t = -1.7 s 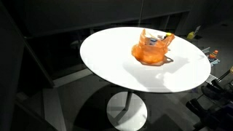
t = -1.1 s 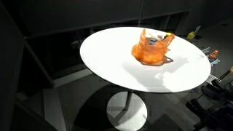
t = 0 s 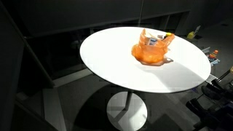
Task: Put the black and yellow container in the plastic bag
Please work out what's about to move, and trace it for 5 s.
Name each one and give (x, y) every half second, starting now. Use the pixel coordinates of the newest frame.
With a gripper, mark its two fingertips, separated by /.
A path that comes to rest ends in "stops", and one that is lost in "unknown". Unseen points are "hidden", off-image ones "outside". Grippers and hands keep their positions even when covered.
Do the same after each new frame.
gripper: outside outside (206, 7)/(197, 8) (206, 7)/(197, 8) (201, 9)/(192, 10) (184, 20)/(176, 21) (178, 31)/(171, 33) (175, 35)/(169, 39) (173, 34)/(167, 38) (172, 35)/(166, 39) (171, 36)/(165, 39)

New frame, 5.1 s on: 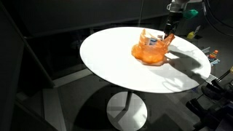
black and yellow container: (166, 41) (166, 41) (166, 41) (167, 39) (166, 34) (165, 27) (164, 26) (162, 29) (160, 31) (159, 32) (158, 33)
gripper: (170, 36)/(165, 39) (169, 36)/(164, 39) (171, 36)/(166, 39) (171, 36)/(168, 37) (170, 31)/(167, 33) (170, 22)/(167, 24) (169, 20)/(166, 22) (166, 23)/(163, 25) (164, 26)/(162, 28) stops

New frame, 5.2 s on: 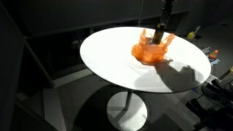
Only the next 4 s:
black and yellow container: (159, 33) (159, 38) (158, 43) (158, 47) stops
gripper: (163, 28)/(162, 30) (164, 31)/(162, 33) (163, 37)/(161, 39) (161, 40)/(160, 42) (163, 36)/(159, 40) (171, 27)/(163, 30) (186, 26)/(177, 28) (206, 17)/(195, 19) outside

